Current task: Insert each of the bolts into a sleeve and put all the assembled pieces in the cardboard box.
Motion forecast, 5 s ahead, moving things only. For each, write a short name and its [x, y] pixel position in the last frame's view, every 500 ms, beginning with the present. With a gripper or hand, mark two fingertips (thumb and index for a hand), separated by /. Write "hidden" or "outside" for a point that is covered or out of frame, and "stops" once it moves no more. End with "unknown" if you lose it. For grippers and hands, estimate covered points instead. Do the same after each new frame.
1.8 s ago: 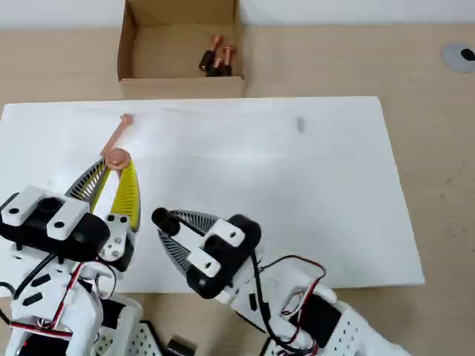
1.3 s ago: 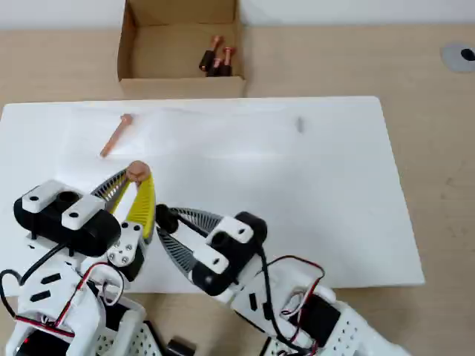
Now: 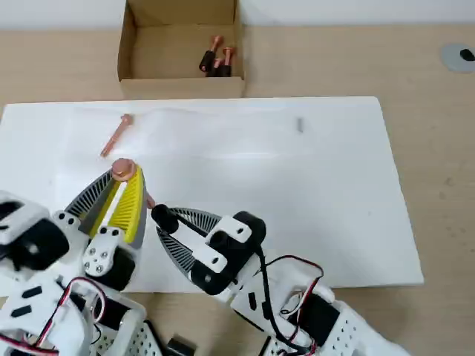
copper bolt: [137, 185] [138, 184] [141, 186] [144, 188] [150, 193] [158, 200] [160, 205] [168, 205] [191, 186] [203, 111] hidden
black sleeve: [165, 218] [164, 218] [164, 215] [165, 213] [165, 213] [165, 214] [165, 213] [172, 209] [192, 188] [204, 116] hidden
left gripper: [117, 169]/[137, 168] [119, 167]/[137, 165] [120, 168]/[139, 165] [123, 170]/[143, 167] [130, 176]/[150, 174] [142, 184]/[169, 186] [147, 190]/[183, 198] [142, 194]/[181, 206] [115, 181]/[156, 188] [78, 170]/[117, 168] [60, 167]/[97, 161]
right gripper: [157, 228]/[171, 208] [157, 228]/[171, 209] [156, 224]/[170, 205] [157, 222]/[171, 202] [157, 222]/[171, 202] [158, 223]/[172, 203] [158, 223]/[172, 203] [165, 218]/[179, 197] [183, 193]/[200, 176] [192, 122]/[213, 111] [202, 69]/[220, 62]

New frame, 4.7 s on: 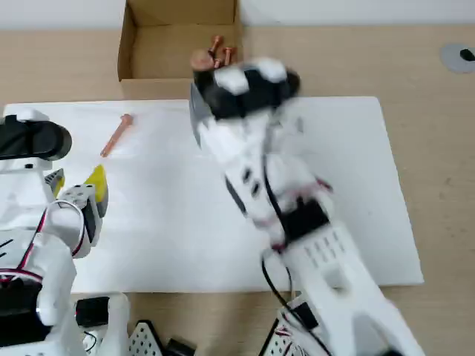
copper bolt: [203, 70] hidden hidden hidden hidden hidden [215, 67] stops
black sleeve: [205, 77] hidden hidden hidden hidden hidden [218, 74] stops
left gripper: [63, 170]/[101, 165] [58, 165]/[94, 159] [63, 168]/[99, 162] [63, 168]/[99, 162] [64, 169]/[99, 163] [67, 184]/[102, 178] [75, 207]/[109, 200] [81, 214]/[115, 208] [92, 230]/[125, 227] stops
right gripper: [193, 85]/[214, 75] [208, 59]/[225, 54] [212, 71]/[227, 67] [210, 72]/[230, 66] [209, 74]/[233, 65] [222, 70]/[249, 62] [251, 67]/[281, 62] [289, 137]/[321, 134] [295, 184]/[327, 182] [293, 195]/[323, 195] [293, 205]/[322, 205]

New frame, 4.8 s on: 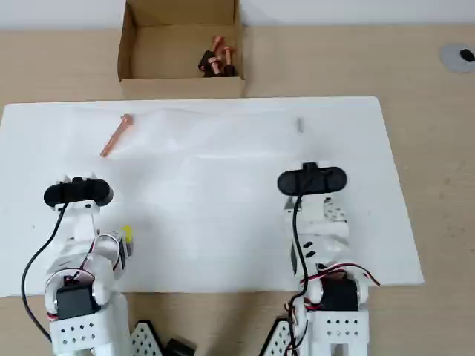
black sleeve: [180, 349] [180, 349] [180, 349] hidden hidden hidden [224, 240] [286, 154] [284, 158] stops
right gripper: [291, 202]/[321, 202] [296, 209]/[325, 210] [301, 217]/[329, 218] stops
human hand: outside outside outside outside outside [177, 325]/[194, 333] [221, 239]/[237, 244] [281, 124]/[299, 111] [281, 72]/[297, 62] outside outside

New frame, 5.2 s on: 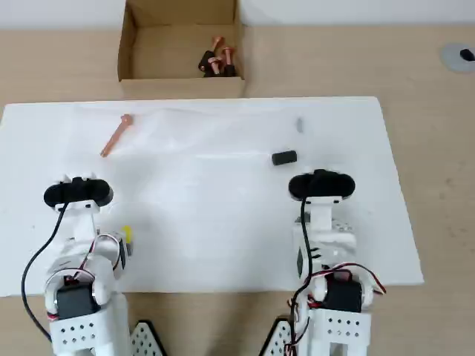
left gripper: [95, 229]/[128, 225] [95, 229]/[128, 225] [95, 229]/[127, 225] [91, 223]/[109, 221] [79, 195]/[93, 195] [65, 161]/[80, 162] [66, 162]/[81, 164] [73, 149]/[95, 154] [81, 138]/[107, 147] [85, 123]/[112, 131] [98, 114]/[125, 121]
right gripper: [301, 217]/[329, 218] [301, 217]/[329, 218] [301, 217]/[329, 218] [298, 215]/[326, 216] [298, 211]/[326, 212] [299, 206]/[329, 207] [302, 168]/[331, 169] [289, 138]/[316, 137] [280, 120]/[308, 119] [281, 111]/[309, 110] [280, 111]/[308, 108]

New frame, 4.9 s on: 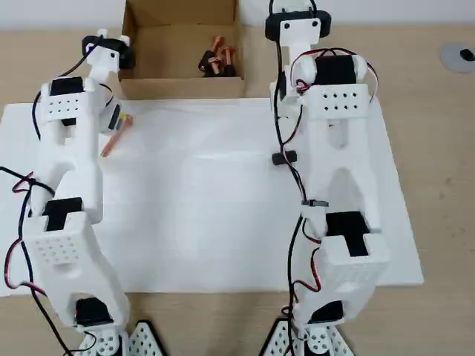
copper bolt: [117, 135] [117, 135] [117, 135] [117, 135] [117, 135] hidden hidden [97, 132] [76, 148] [70, 175] [58, 171]
left gripper: [96, 113]/[123, 121] [105, 116]/[131, 122] [115, 112]/[142, 118] [105, 116]/[131, 122] [107, 121]/[132, 127] [111, 122]/[131, 127] [109, 120]/[124, 122] [88, 122]/[101, 120] [61, 142]/[72, 135] [55, 173]/[64, 164] [48, 172]/[57, 164]
right gripper: [281, 109]/[309, 107] [278, 117]/[306, 115] [289, 117]/[316, 115] [292, 117]/[320, 116] [292, 117]/[320, 116] [292, 117]/[320, 116] [286, 125]/[311, 118] [286, 139]/[304, 122] [293, 154]/[302, 130] [290, 166]/[294, 140] [285, 168]/[288, 142]

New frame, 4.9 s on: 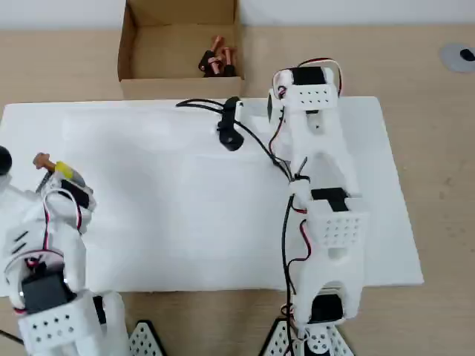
copper bolt: [58, 170] [57, 175] [56, 177] [56, 177] [57, 178] [58, 179] [58, 179] [58, 179] [77, 170] [83, 157] [62, 149]
left gripper: [48, 171]/[58, 163] [45, 174]/[56, 166] [44, 175]/[55, 168] [44, 175]/[55, 168] [45, 175]/[55, 168] [45, 176]/[56, 168] [45, 176]/[56, 168] [45, 176]/[56, 168] [67, 169]/[80, 163] [74, 157]/[89, 151] [48, 149]/[66, 140]
right gripper: [286, 167]/[289, 142] [281, 171]/[281, 145] [279, 160]/[279, 135] [281, 165]/[281, 139] [283, 170]/[285, 145] [285, 168]/[287, 145] [284, 168]/[287, 149] [284, 167]/[287, 152] [288, 146]/[295, 132] [293, 125]/[308, 111] [290, 130]/[311, 117]

